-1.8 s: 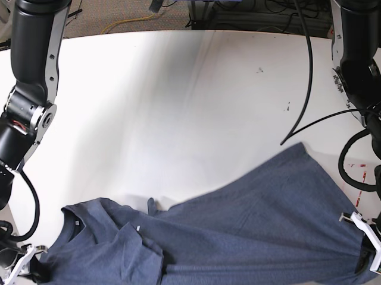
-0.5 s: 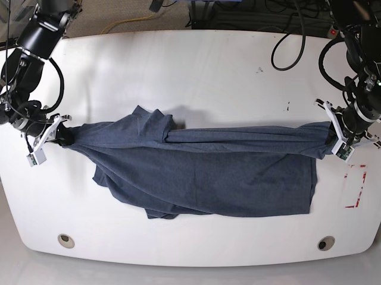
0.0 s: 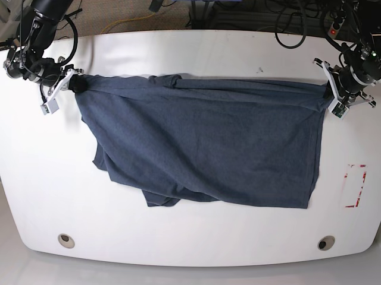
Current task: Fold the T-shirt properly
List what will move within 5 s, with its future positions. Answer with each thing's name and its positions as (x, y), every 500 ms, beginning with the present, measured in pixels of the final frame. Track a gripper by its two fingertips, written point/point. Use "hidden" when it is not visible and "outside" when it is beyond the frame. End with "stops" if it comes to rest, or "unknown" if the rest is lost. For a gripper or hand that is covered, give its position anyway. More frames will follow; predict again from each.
dark blue T-shirt: (210, 137) (212, 134) (215, 131) (215, 131) (215, 130) (214, 128) (215, 126) stops
robot's left gripper: (327, 107)/(327, 106) (327, 94)/(324, 92) (331, 96)/(328, 93) (331, 96)/(327, 93) (330, 96)/(326, 94) (336, 87)/(318, 75) (341, 90)/(324, 77) (305, 73)/(291, 56) (330, 86)/(313, 73) (360, 78)/(346, 79) (334, 69)/(321, 70)
robot's right gripper: (82, 92)/(81, 92) (100, 90)/(90, 91) (97, 83)/(86, 81) (105, 94)/(97, 91) (101, 91)/(100, 91) (101, 90)/(100, 90) (101, 90)/(100, 90) (101, 90)/(100, 90) (100, 89)/(100, 89) (101, 90)/(100, 89) (105, 90)/(105, 90)

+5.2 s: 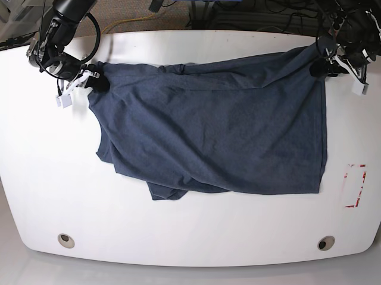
dark blue T-shirt: (217, 123) (217, 123) (219, 122) (219, 124) (218, 125) (218, 125) (218, 125) (218, 125) (218, 126) (216, 132) (207, 161)
robot's left gripper: (326, 72)/(314, 73) (314, 82)/(311, 82) (333, 95)/(328, 94) (329, 154)/(325, 153) (320, 90)/(305, 82) (316, 63)/(301, 56) (300, 62)/(285, 55) (293, 71)/(288, 69) (293, 75)/(292, 74) (301, 83)/(301, 83) (312, 162)/(311, 162)
robot's right gripper: (105, 90)/(105, 89) (105, 90)/(104, 89) (104, 92)/(103, 92) (83, 137)/(83, 137) (94, 126)/(93, 125) (95, 121)/(95, 121) (96, 118)/(95, 118) (95, 118)/(95, 118) (96, 117)/(95, 117) (96, 111)/(96, 111) (78, 162)/(78, 162)

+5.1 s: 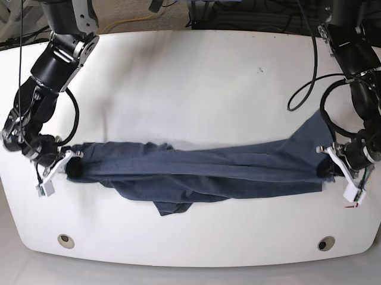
dark blue T-shirt: (205, 167) (222, 228) (218, 228) (209, 178) (208, 134) (211, 111) (206, 135) (199, 177) (206, 227) (200, 217) (203, 182)
robot's left gripper: (319, 175)/(319, 175) (364, 241)/(364, 241) outside (330, 177)/(329, 177) (313, 93)/(312, 93) (315, 70)/(315, 69) (316, 117)/(315, 116) (333, 187)/(333, 186) (364, 268)/(363, 267) (334, 230)/(334, 230) (303, 128)/(302, 128)
robot's right gripper: (77, 174)/(77, 174) (65, 261)/(64, 261) outside (64, 184)/(63, 185) (75, 110)/(75, 110) (87, 80)/(86, 80) (90, 116)/(89, 116) (66, 190)/(65, 190) (45, 273)/(44, 273) (48, 219)/(47, 219) (72, 141)/(71, 142)

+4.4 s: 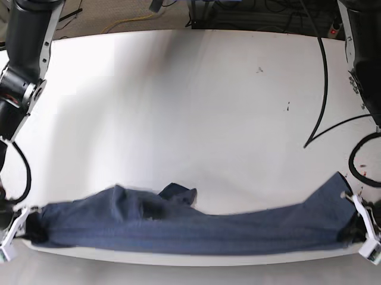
dark blue T-shirt: (199, 224) (202, 189) (205, 154) (208, 128) (211, 134) stops
robot's left gripper: (344, 253)/(343, 253) (303, 145)/(303, 144) (310, 99)/(310, 98) (318, 101)/(317, 100) (326, 116)/(319, 109) (341, 128)/(322, 112) (338, 109)/(319, 94) (331, 89)/(313, 76) (328, 73)/(312, 61) (346, 62)/(324, 56) (330, 62)/(310, 60)
robot's right gripper: (41, 243)/(41, 243) (70, 151)/(69, 151) (73, 106)/(72, 106) (84, 106)/(84, 106) (97, 129)/(83, 127) (93, 97)/(78, 97) (108, 76)/(94, 74) (118, 86)/(107, 84) (115, 82)/(113, 82) stops

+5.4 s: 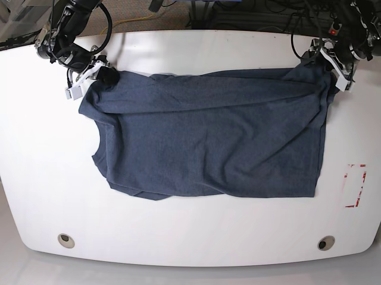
dark blue T-shirt: (212, 131) (211, 131) (206, 146) (199, 158) (202, 198) (205, 243) (193, 214) (194, 170) (199, 146) (205, 128) (205, 128)
robot's left gripper: (321, 66)/(305, 64) (311, 62)/(311, 62) (334, 107)/(333, 107) (323, 160)/(322, 160) (336, 223)/(335, 223) outside (337, 224)/(336, 224) (315, 139)/(314, 138) (320, 88)/(319, 88) (325, 86)/(324, 86) (327, 90)/(326, 89)
robot's right gripper: (114, 81)/(113, 81) (114, 81)/(113, 81) (91, 98)/(90, 98) (71, 159)/(70, 159) (67, 232)/(66, 232) outside (55, 227)/(54, 227) (70, 135)/(70, 135) (87, 84)/(86, 84) (120, 97)/(114, 98) (107, 81)/(91, 80)

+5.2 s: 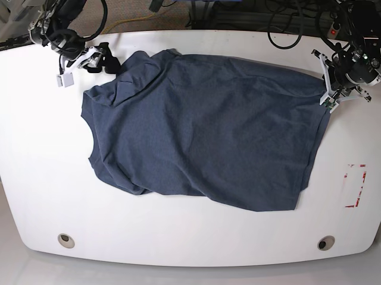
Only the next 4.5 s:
dark blue T-shirt: (205, 128) (205, 128) (203, 121) (201, 115) (201, 115) (201, 116) (200, 123) (195, 154) (202, 212) (203, 228)
robot's left gripper: (326, 90)/(325, 89) (326, 89)/(325, 89) (326, 89)/(325, 89) (326, 90)/(325, 89) (323, 93)/(322, 93) (322, 93)/(322, 93) (322, 98)/(322, 98) (310, 148)/(309, 147) (337, 239)/(336, 238) (374, 280)/(373, 280)
robot's right gripper: (113, 75)/(97, 73) (133, 83)/(116, 82) (122, 66)/(121, 66) (132, 52)/(113, 54) (116, 77)/(97, 77) (113, 79)/(94, 77) (102, 87)/(101, 86) (72, 160)/(71, 160) (55, 246)/(54, 246) (30, 283)/(29, 283)

